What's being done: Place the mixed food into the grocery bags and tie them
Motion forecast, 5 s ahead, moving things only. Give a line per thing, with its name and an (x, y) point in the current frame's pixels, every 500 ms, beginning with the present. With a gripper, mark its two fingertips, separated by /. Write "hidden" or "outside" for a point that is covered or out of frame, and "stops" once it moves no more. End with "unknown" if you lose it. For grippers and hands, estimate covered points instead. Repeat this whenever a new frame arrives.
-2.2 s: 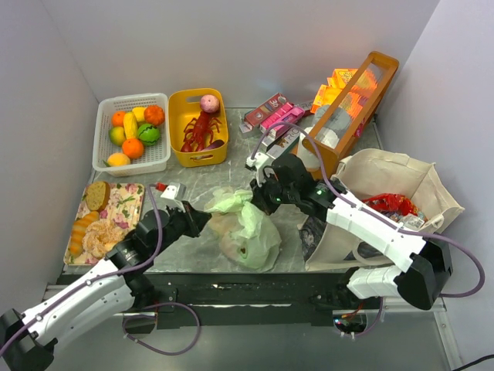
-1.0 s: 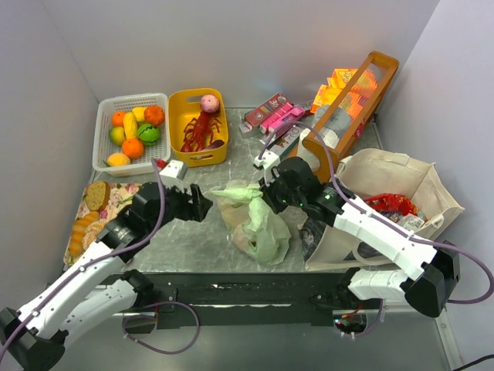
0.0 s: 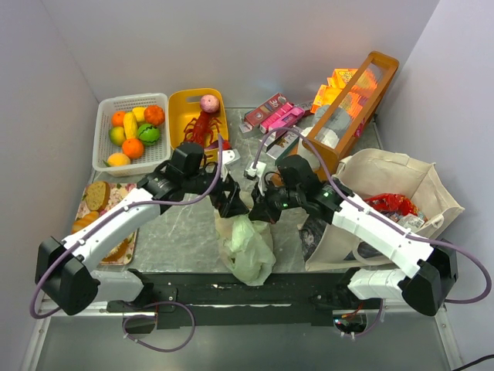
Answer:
light green plastic bag of food: (245, 241) (246, 239) (246, 237) (246, 237) (246, 237) (246, 237) (247, 235) (248, 234) (248, 234) (248, 232) (247, 226)
robot's left gripper: (240, 191)/(249, 211) (237, 203)/(245, 223) (238, 211)/(238, 211) (237, 212)/(237, 212) (238, 211)/(238, 211) (237, 211)/(237, 211) (234, 203)/(241, 212) (206, 194)/(224, 209) (203, 203)/(221, 213) (217, 202)/(223, 206) (214, 197)/(214, 197)
robot's right gripper: (249, 217)/(249, 217) (251, 213)/(251, 213) (253, 212)/(260, 201) (256, 210)/(258, 205) (250, 214)/(254, 208) (255, 210)/(255, 210) (259, 201)/(259, 201) (261, 198)/(261, 198) (260, 199)/(260, 199) (260, 199)/(260, 199) (268, 192)/(268, 192)

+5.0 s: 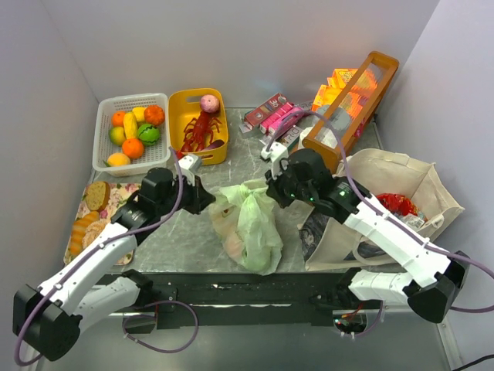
light green plastic bag of food: (247, 226) (243, 207) (228, 206) (225, 209) (226, 212) (227, 213) (227, 213) (230, 203) (242, 170) (339, 149) (415, 178)
robot's left gripper: (214, 197)/(214, 197) (192, 192)/(192, 192) (164, 188)/(164, 188) (157, 203)/(157, 203) (152, 205)/(152, 205) (123, 195)/(142, 181) (151, 171)/(175, 168) (149, 166)/(175, 164) (140, 165)/(167, 163) stops
robot's right gripper: (268, 192)/(268, 192) (280, 185)/(280, 185) (280, 179)/(280, 179) (279, 190)/(279, 190) (281, 192)/(281, 192) (266, 195)/(284, 182) (217, 197)/(231, 173) (219, 213)/(227, 198) (238, 164)/(238, 164) (355, 132)/(355, 132) (435, 150)/(435, 150)

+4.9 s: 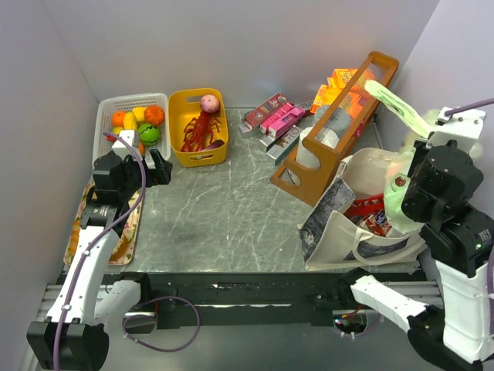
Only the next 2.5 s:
light green plastic bag of food: (421, 176) (377, 187) (378, 201) (378, 206) stops
robot's left gripper: (144, 164)/(171, 164) (147, 165)/(173, 165) (150, 165)/(176, 166) (152, 164)/(178, 166) (152, 164)/(179, 166) (159, 165)/(184, 169)
robot's right gripper: (434, 147)/(434, 147) (391, 173)/(391, 173) (382, 199)/(382, 199) (375, 214)/(376, 215) (366, 202)/(394, 220) (359, 172)/(390, 183)

